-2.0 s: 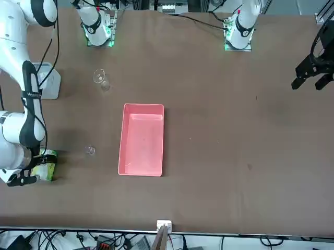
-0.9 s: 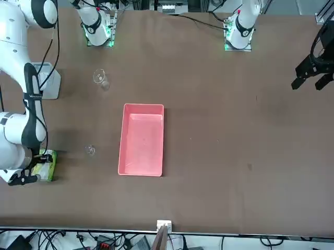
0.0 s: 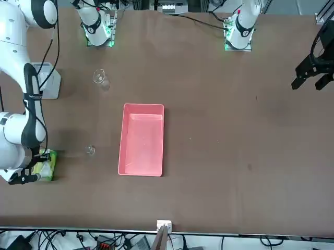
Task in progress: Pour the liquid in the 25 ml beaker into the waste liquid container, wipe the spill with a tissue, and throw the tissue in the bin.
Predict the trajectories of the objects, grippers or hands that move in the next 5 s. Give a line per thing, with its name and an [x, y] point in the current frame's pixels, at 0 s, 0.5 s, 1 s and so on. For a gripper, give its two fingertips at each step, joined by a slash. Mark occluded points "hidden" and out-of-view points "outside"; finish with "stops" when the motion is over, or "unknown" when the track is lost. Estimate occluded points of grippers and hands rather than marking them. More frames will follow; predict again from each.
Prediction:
white tissue: [44, 165] [44, 164] [41, 161] [39, 155] [48, 147] [65, 144] [86, 145] [103, 147] [110, 149] [112, 149] [114, 149]
left gripper: [51, 159]/[50, 156] [49, 157]/[49, 155] [46, 152]/[46, 150] [43, 144]/[43, 142] [50, 137]/[50, 134] [66, 133]/[66, 131] [86, 134]/[86, 132] [102, 137]/[102, 134] [108, 140]/[108, 137] [111, 141]/[111, 139] [113, 141]/[113, 139]

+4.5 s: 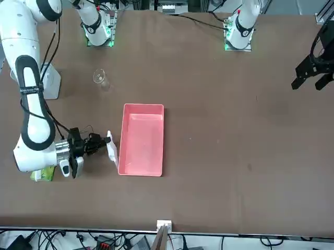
white tissue: [112, 149] [114, 149] [115, 149] [115, 150] [115, 151] [116, 153] [116, 154] [117, 156] stops
left gripper: [111, 141]/[111, 139] [113, 141]/[113, 139] [114, 142]/[114, 140] [114, 143]/[114, 140] [115, 143]/[115, 141] [116, 144]/[116, 142] [116, 145]/[116, 143] [118, 146]/[118, 144] [120, 147]/[120, 145] [120, 149]/[120, 147] [121, 150]/[121, 148]

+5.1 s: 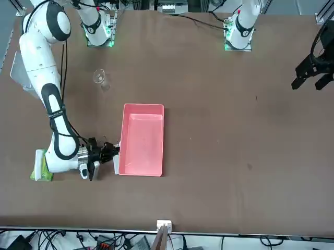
left gripper: [121, 150]/[121, 148] [121, 152]/[121, 150] [121, 153]/[121, 151] [121, 154]/[121, 152] [121, 155]/[121, 153] stops

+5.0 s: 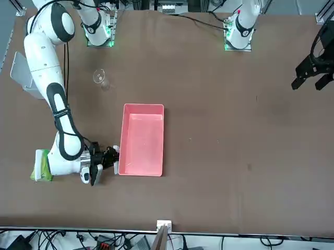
white tissue: [117, 160] [117, 160] [117, 160] [116, 161] [111, 162] [104, 161] [91, 154] [71, 141] [52, 122] [39, 102] [32, 88]
left gripper: [121, 157]/[121, 155] [121, 157]/[121, 155] [120, 158]/[120, 156] [119, 158]/[119, 156] [113, 157]/[113, 155] [104, 154]/[104, 152] [91, 146]/[91, 144] [71, 131]/[71, 129] [52, 112]/[52, 110] [38, 92]/[38, 90] [31, 78]/[31, 76]

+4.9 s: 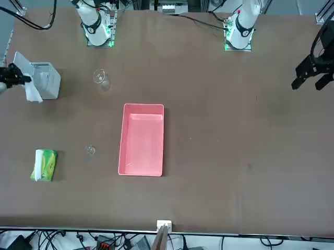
white tissue: [32, 90] [32, 81] [32, 75] [32, 73] [32, 72] [32, 72] hidden hidden hidden hidden hidden
left gripper: [31, 80]/[31, 78] [31, 72]/[31, 70] [31, 66]/[31, 64] [30, 64]/[30, 61] [30, 62]/[30, 60] [28, 63]/[30, 59] [23, 66]/[30, 58] [21, 69]/[30, 58] [24, 89]/[35, 79] [31, 104]/[45, 97] [35, 108]/[52, 104]

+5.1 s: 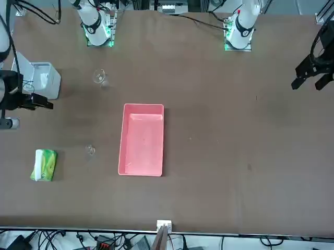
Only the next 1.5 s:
left gripper: [35, 108]/[53, 106] [29, 101]/[48, 100] [22, 93]/[43, 93] [17, 87]/[39, 88]

